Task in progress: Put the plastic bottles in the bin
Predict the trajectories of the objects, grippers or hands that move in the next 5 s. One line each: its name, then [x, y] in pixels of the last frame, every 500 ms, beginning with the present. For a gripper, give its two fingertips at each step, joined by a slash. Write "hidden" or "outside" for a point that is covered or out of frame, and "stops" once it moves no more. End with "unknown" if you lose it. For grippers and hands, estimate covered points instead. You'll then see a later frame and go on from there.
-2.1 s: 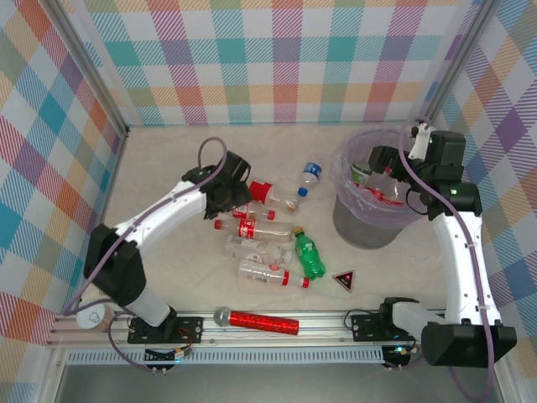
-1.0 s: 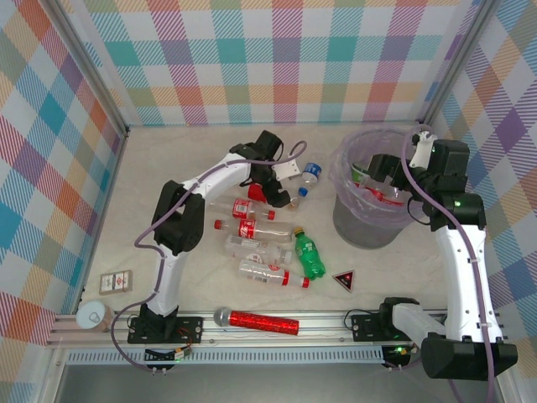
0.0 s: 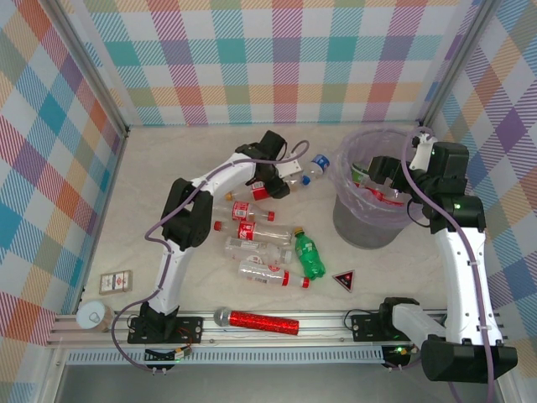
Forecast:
clear bottle with red label and yellow cap: [266, 188] [263, 176] [248, 148] [267, 166] [264, 164] [267, 165] [282, 149] [318, 107] [401, 99] [407, 146] [396, 185]
robot's left gripper: [277, 178]/[283, 191] [270, 164]/[279, 175] [250, 131]/[263, 139] [263, 155]/[276, 163] [265, 145]/[279, 153] [268, 146]/[283, 154] [264, 145]/[289, 160] [248, 157]/[273, 163] [227, 193]/[250, 185] [204, 218]/[227, 201] [202, 231]/[224, 211]
robot's right gripper: [376, 163]/[407, 171] [372, 142]/[400, 150] [341, 119]/[365, 122] [279, 129]/[299, 130] [268, 138]/[286, 140] [269, 141]/[283, 143] [271, 139]/[285, 140] [319, 91]/[335, 91] [402, 85]/[421, 89] [409, 120]/[431, 125] [391, 168]/[411, 174]

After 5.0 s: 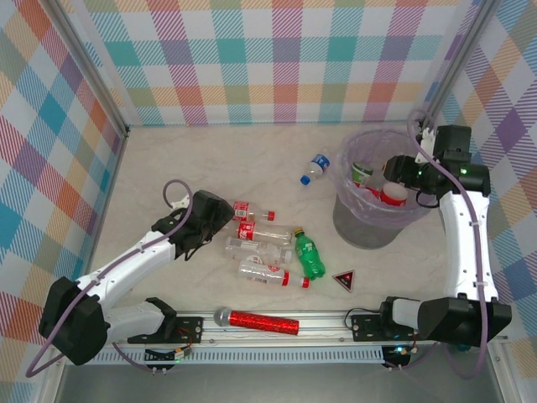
clear red-capped bottle with printed red label: [236, 210] [236, 210] [236, 210] [236, 210] [235, 213] [238, 201] [248, 172] [254, 164] [257, 178] [263, 184] [270, 186]
clear Coca-Cola bottle with red cap: [253, 231] [253, 231] [253, 231] [253, 231] [253, 235] [253, 248] [253, 247] [253, 235] [253, 226] [253, 231] [253, 240]
clear bottle with white label and white cap: [258, 252] [258, 252] [258, 252] [258, 252] [257, 255] [258, 269] [258, 268] [257, 260] [257, 261] [258, 264] [258, 266]
clear bottle with round red logo: [272, 275] [272, 275] [272, 275] [272, 275] [272, 277] [273, 289] stops
robot's left gripper: [202, 231]/[224, 211] [203, 232]/[222, 209] [204, 233]/[221, 209] [206, 221]/[222, 197] [209, 219]/[220, 201] [214, 193]/[222, 178] [231, 160]/[240, 149] [249, 138]/[256, 133] [263, 146]/[267, 149] [275, 161]/[280, 170] [279, 164]/[285, 174]
robot's right gripper: [391, 171]/[410, 177] [382, 181]/[401, 188] [378, 173]/[405, 183] [379, 168]/[407, 176] [379, 167]/[407, 175] [379, 155]/[407, 161] [344, 151]/[368, 151] [274, 165]/[295, 160] [292, 159]/[307, 157] [272, 158]/[288, 158] [264, 156]/[280, 158]

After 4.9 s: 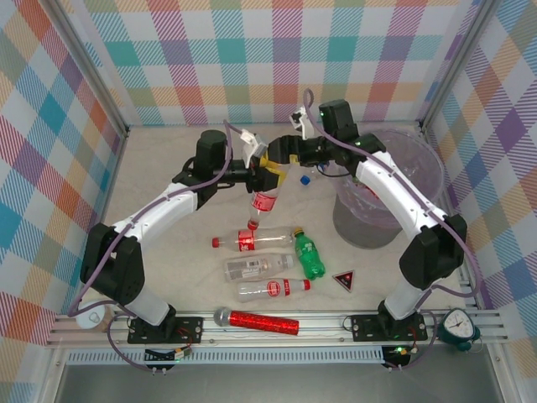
clear red-capped bottle with printed red label: [269, 187] [270, 184] [274, 156] [363, 117] [374, 158] [381, 185] [382, 189] stops
clear Coca-Cola bottle with red cap: [253, 239] [253, 241] [253, 232] [253, 233] [253, 233] [253, 233] [252, 234] [251, 235] [249, 236] [253, 215] [256, 194]
robot's left gripper: [280, 165]/[285, 175] [277, 157]/[286, 172] [257, 159]/[273, 180] [241, 186]/[263, 203] [255, 199]/[270, 216] [253, 205]/[268, 223] [249, 214]/[264, 232] [247, 221]/[262, 241] [242, 230]/[255, 248] [248, 223]/[258, 235] [253, 194]/[264, 204]
robot's right gripper: [265, 155]/[281, 157] [267, 155]/[278, 156] [273, 128]/[287, 128] [362, 93]/[386, 89] [390, 129]/[414, 129] [370, 157]/[389, 161] [366, 165]/[383, 170] [375, 150]/[401, 157] [381, 152]/[408, 157] [373, 161]/[399, 166] [353, 158]/[375, 160]

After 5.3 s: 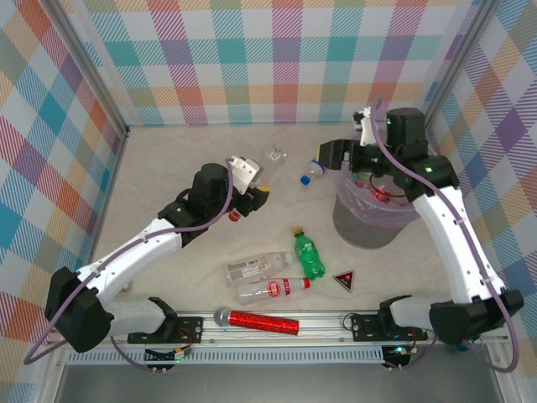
clear Coca-Cola bottle with red cap: [258, 181] [262, 181] [266, 180] [272, 174] [317, 120] [359, 138] [397, 177] [391, 185] stops
robot's left gripper: [255, 179]/[267, 189] [262, 180]/[273, 190] [267, 181]/[277, 190] [263, 177]/[283, 197] [251, 196]/[270, 215] [253, 207]/[271, 226] [254, 208]/[272, 226] [255, 214]/[272, 233] [253, 217]/[271, 235] [253, 219]/[272, 239] [247, 231]/[265, 252]
robot's right gripper: [318, 153]/[338, 153] [275, 154]/[293, 154] [273, 154]/[286, 155] [275, 147]/[287, 146] [323, 87]/[338, 86] [417, 87]/[438, 89] [413, 138]/[433, 144] [393, 171]/[408, 178] [386, 172]/[401, 179] [382, 170]/[403, 180] [389, 155]/[413, 166]

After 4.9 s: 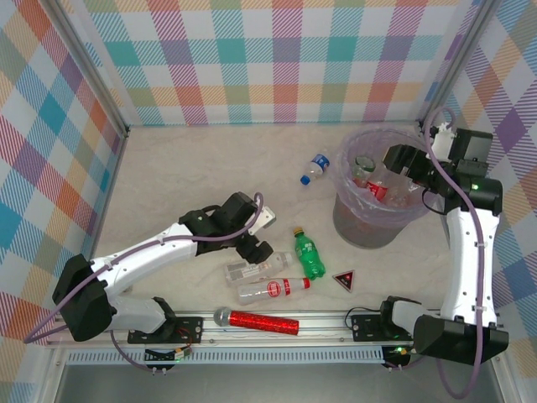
clear bottle with white label and white cap: [258, 267] [257, 267] [256, 263] [255, 253] [255, 231] [256, 202] [258, 194] [259, 193] [267, 181] [292, 161] [370, 137]
robot's left gripper: [249, 228]/[267, 249] [248, 246]/[266, 268] [249, 251]/[263, 270] [251, 246]/[262, 260] [247, 220]/[261, 232] [247, 189]/[266, 197] [251, 180]/[271, 188] [251, 179]/[271, 187] [246, 175]/[278, 189] [248, 191]/[277, 210] [261, 201]/[287, 220]
robot's right gripper: [390, 156]/[414, 167] [386, 153]/[409, 163] [385, 154]/[407, 165] [384, 154]/[406, 164] [368, 146]/[390, 152] [297, 145]/[318, 144] [261, 163]/[279, 161] [264, 168]/[276, 167] [267, 165]/[279, 164] [295, 135]/[307, 134] [385, 114]/[403, 114]

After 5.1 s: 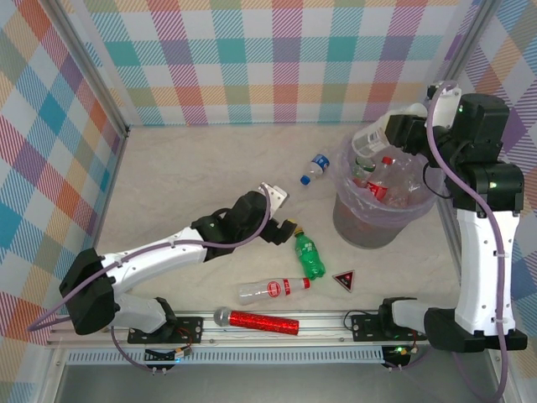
clear bottle with white label and white cap: [385, 132] [378, 158] [377, 158] [378, 167] [379, 176] [377, 181] stops
robot's left gripper: [264, 201]/[290, 220] [267, 206]/[292, 225] [266, 211]/[290, 231] [266, 210]/[290, 230] [266, 210]/[290, 230] [265, 210]/[289, 230] [266, 212]/[290, 231] [267, 221]/[287, 243] [264, 256]/[279, 283] [263, 274]/[275, 297] [256, 277]/[265, 297]
robot's right gripper: [391, 120]/[409, 122] [383, 146]/[399, 149] [382, 146]/[398, 149] [386, 163]/[402, 166] [376, 177]/[391, 180] [370, 177]/[384, 181] [369, 178]/[386, 182] [374, 161]/[400, 168] [377, 158]/[403, 165] [381, 152]/[407, 159] [381, 151]/[407, 157]

